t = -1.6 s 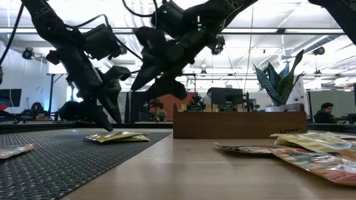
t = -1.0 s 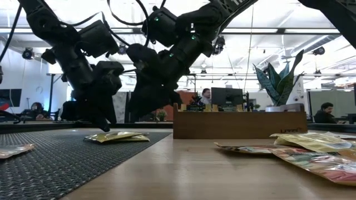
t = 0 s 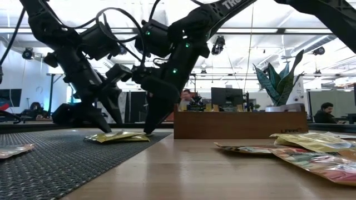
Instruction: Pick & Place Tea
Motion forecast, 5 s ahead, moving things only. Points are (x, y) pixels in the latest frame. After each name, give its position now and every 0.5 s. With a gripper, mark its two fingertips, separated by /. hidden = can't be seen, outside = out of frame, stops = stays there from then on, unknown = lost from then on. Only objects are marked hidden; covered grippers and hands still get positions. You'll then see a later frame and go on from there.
yellow tea packet: (127, 134) (129, 134) (131, 134) (132, 134) (132, 134) (132, 134) (138, 134) (142, 134) (144, 134) stops
orange-red tea packet: (4, 151) (9, 151) (13, 150) (17, 149) (17, 149) (17, 149) (22, 150) (23, 150) (27, 150) (33, 149) (37, 149)
wooden tea box: (240, 124) (241, 124) (242, 124) (243, 124) (243, 124) (243, 124) (244, 124) (246, 124) (247, 124) stops
dark woven mat: (60, 154) (62, 154) (64, 154) (66, 154) (66, 154) (66, 154) (70, 154) (71, 154) (75, 155) (78, 155) (80, 155)
pair of yellow tea packets: (117, 137) (119, 137) (122, 136) (125, 136) (125, 136) (125, 136) (131, 136) (132, 136) (136, 136) (139, 136) (140, 136)
robot's left gripper: (112, 133)/(121, 126) (118, 134)/(127, 126) (121, 132)/(130, 125) (119, 129)/(128, 122) (114, 126)/(123, 117) (105, 135)/(115, 127) (118, 136)/(128, 128) (117, 138)/(127, 129) (121, 137)/(130, 128) (127, 138)/(137, 129) (122, 127)/(131, 118)
robot's right gripper: (146, 131)/(148, 130) (148, 133)/(150, 133) (145, 132)/(147, 131) (140, 129)/(143, 129) (131, 122)/(134, 123) (134, 125)/(138, 126) (137, 128)/(141, 129) (144, 122)/(148, 123) (150, 134)/(153, 135) (150, 135)/(153, 136) (140, 105)/(144, 107)

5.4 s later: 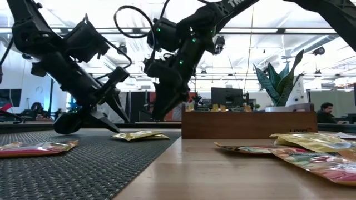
yellow tea packet: (145, 134) (149, 134) (145, 134) (141, 134) (139, 134) (139, 134) (140, 132) (141, 129) (145, 114) (164, 68) (179, 59)
orange-red tea packet: (37, 149) (40, 149) (36, 149) (31, 149) (29, 149) stops
pair of yellow tea packets: (140, 136) (145, 136) (142, 136) (136, 136) (134, 136) stops
robot's left gripper: (120, 132)/(129, 123) (131, 135)/(140, 126) (122, 140)/(131, 132) (120, 130)/(128, 121) (125, 128)/(134, 119) (119, 129)/(128, 120) (120, 130)/(129, 122) (126, 129)/(129, 127) (131, 114)/(131, 114) (150, 63)/(150, 63) (172, 53)/(172, 53)
robot's right gripper: (153, 117)/(156, 118) (156, 124)/(159, 125) (160, 125)/(162, 126) (152, 120)/(154, 122) (151, 133)/(153, 135) (152, 134)/(154, 136) (152, 134)/(154, 136) (152, 134)/(154, 136) (156, 105)/(158, 107) (182, 59)/(186, 61) (215, 14)/(218, 17)

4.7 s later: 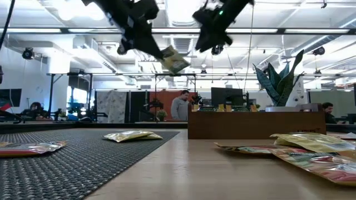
yellow tea packet: (173, 60) (183, 59) (185, 59) (185, 59) (194, 63) (205, 69) (210, 83) (206, 95) (198, 106) (196, 111) (196, 117)
wooden tea box: (256, 124) (256, 124) (256, 124) (256, 124) (256, 124) (256, 124) (256, 124) (255, 124) (245, 124) (242, 124) (239, 124)
robot's left gripper: (162, 57)/(162, 57) (174, 55)/(174, 55) (174, 54)/(174, 54) (174, 55)/(174, 55) (173, 58)/(173, 58) (185, 69)/(185, 69) (198, 77)/(198, 77) (193, 87)/(193, 86) (184, 97)/(184, 97) (185, 99)/(185, 99) (185, 106)/(185, 106)
robot's right gripper: (196, 48)/(200, 50) (237, 10)/(240, 14) (266, 4)/(267, 10) (276, 37)/(275, 43) (279, 58)/(279, 64) (279, 75)/(279, 81) stops

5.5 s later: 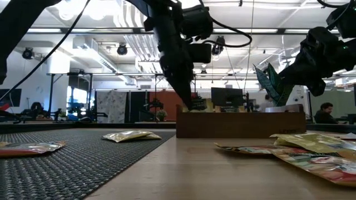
orange-red tea packet: (28, 149) (28, 149) (28, 149) (28, 149) (28, 149) (28, 149) (28, 149) (28, 149) (30, 150) (40, 151) (58, 147)
dark woven mat: (73, 155) (73, 155) (73, 155) (73, 155) (73, 155) (73, 155) (73, 155) (73, 155) (77, 156) (84, 157) (90, 155)
pair of yellow tea packets: (132, 136) (132, 136) (132, 136) (132, 136) (132, 136) (132, 136) (132, 136) (132, 136) (135, 137) (140, 137) (143, 135)
robot's left gripper: (188, 105)/(188, 105) (191, 104)/(191, 104) (196, 95)/(197, 95) (179, 79)/(180, 78) (118, 87)/(118, 85) (66, 108)/(68, 102) (47, 107)/(48, 99) (12, 121)/(12, 113) (6, 146)/(7, 140) (15, 159)/(16, 153) (34, 149)/(37, 144)
robot's right gripper: (279, 76)/(280, 82) (279, 76)/(280, 82) (279, 76)/(280, 82) (279, 76)/(280, 82) (279, 76)/(280, 82) (279, 76)/(280, 82) (279, 76)/(279, 82) (273, 63)/(274, 71) (274, 25)/(272, 35) (268, 47)/(268, 58) (242, 22)/(241, 35)

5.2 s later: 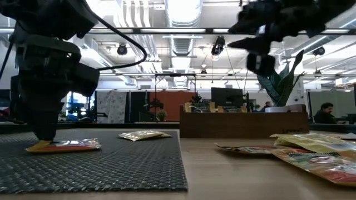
orange-red tea packet: (65, 146) (66, 145) (67, 145) (68, 145) (67, 143) (67, 142) (67, 142) (68, 140) (67, 138) (88, 125) (148, 89)
robot's left gripper: (48, 143)/(51, 138) (55, 138)/(58, 132) (56, 138)/(56, 133) (57, 137)/(58, 132) (56, 137)/(57, 131) (64, 133)/(65, 128) (61, 134)/(62, 128) (58, 145)/(60, 140) (66, 135)/(67, 128) (76, 127)/(76, 127) (144, 41)/(144, 41)
robot's right gripper: (227, 35)/(227, 46) (175, 42)/(177, 51) (110, 92)/(119, 100) (91, 126)/(98, 131) (98, 138)/(105, 143) (98, 155)/(105, 160) (100, 159)/(108, 163) (100, 158)/(107, 162) (99, 156)/(106, 161) (111, 127)/(118, 131) (203, 25)/(207, 28)

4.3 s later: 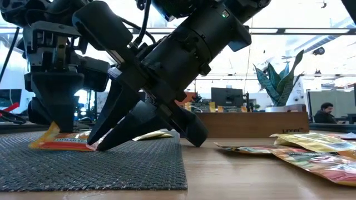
orange-red tea packet: (65, 139) (124, 104) (183, 68) (209, 79) (226, 103) (232, 113) (232, 115) (233, 119) stops
robot's left gripper: (69, 133)/(69, 132) (110, 77)/(110, 77) (180, 50)/(180, 50) (217, 72)/(217, 72) (226, 98)/(226, 98) (224, 107)/(224, 107) (225, 99)/(226, 98) (208, 74)/(209, 73) (156, 99)/(157, 97) (122, 101)/(123, 97) (118, 101)/(117, 98)
robot's right gripper: (98, 151)/(105, 155) (167, 57)/(172, 60) (227, 14)/(231, 17) (269, 8)/(272, 11) (273, 4)/(277, 6) (263, 13)/(266, 14) (259, 16)/(263, 17) (258, 17)/(262, 18) (243, 30)/(246, 31) (222, 50)/(225, 52) (258, 71)/(263, 74)

